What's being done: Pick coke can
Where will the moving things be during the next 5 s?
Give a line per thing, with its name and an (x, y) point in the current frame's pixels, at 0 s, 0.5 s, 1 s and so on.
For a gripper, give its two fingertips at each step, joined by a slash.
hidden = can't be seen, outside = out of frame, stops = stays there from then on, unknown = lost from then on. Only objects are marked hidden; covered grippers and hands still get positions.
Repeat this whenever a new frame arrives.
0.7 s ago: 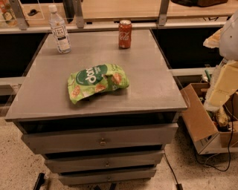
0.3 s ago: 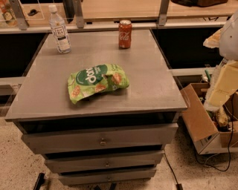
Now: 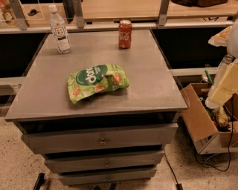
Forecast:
robot gripper: (210, 105)/(209, 42) (208, 87)/(225, 33) (201, 66)/(217, 31) (192, 43)/(198, 32) (189, 35)/(192, 33) (176, 38)/(178, 34) (164, 37)/(166, 34) (151, 35)/(154, 32) (138, 33)/(141, 30) (130, 35)/(133, 32) (124, 37)/(127, 33)

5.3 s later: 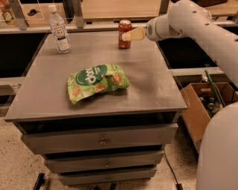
red coke can: (125, 35) (125, 35) (125, 35) (125, 35) (125, 35) (125, 34) (124, 34) (126, 31) (126, 26) (127, 22) (127, 19)
robot gripper: (123, 37)/(126, 34) (118, 39)/(121, 35) (112, 40)/(115, 36) (111, 42)/(115, 38) (113, 43)/(118, 38) (116, 44)/(120, 38) (119, 42)/(120, 37) (120, 40)/(122, 34) (120, 36)/(122, 31) (121, 33)/(123, 28) (122, 31)/(123, 26)

